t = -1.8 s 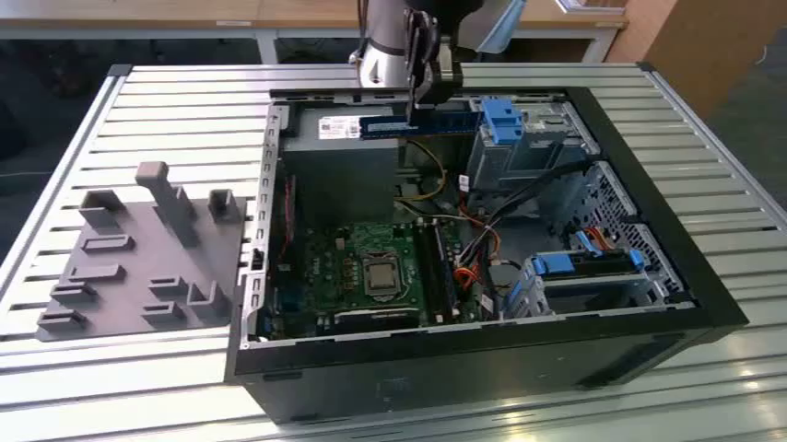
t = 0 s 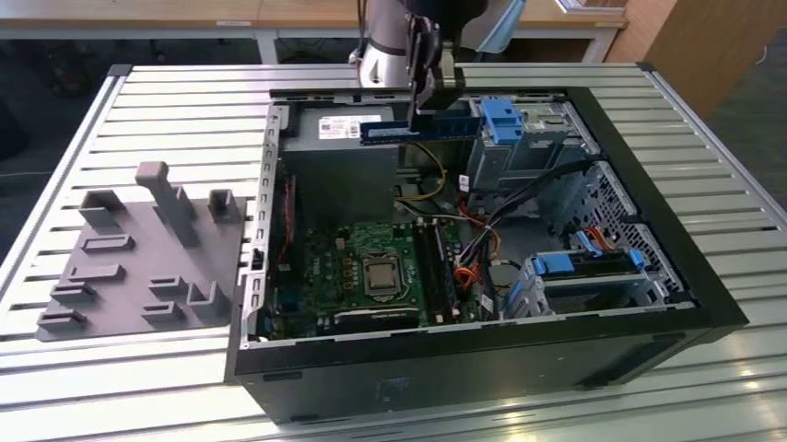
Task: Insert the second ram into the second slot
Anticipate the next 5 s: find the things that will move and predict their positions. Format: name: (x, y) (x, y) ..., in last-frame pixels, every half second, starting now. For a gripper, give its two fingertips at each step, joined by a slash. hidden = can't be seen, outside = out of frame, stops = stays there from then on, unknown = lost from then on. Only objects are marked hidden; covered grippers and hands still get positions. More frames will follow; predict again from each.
blue RAM stick: (421, 130) (421, 132) (421, 133) (422, 134) (422, 135) (422, 137) (423, 139) (424, 140) stops
gripper: (420, 126)/(421, 127) (421, 128)/(421, 129) (421, 129)/(421, 131) (421, 130)/(422, 132) (421, 131)/(422, 133) (422, 132)/(422, 134) (422, 133)/(422, 135) (423, 136)/(423, 138) stops

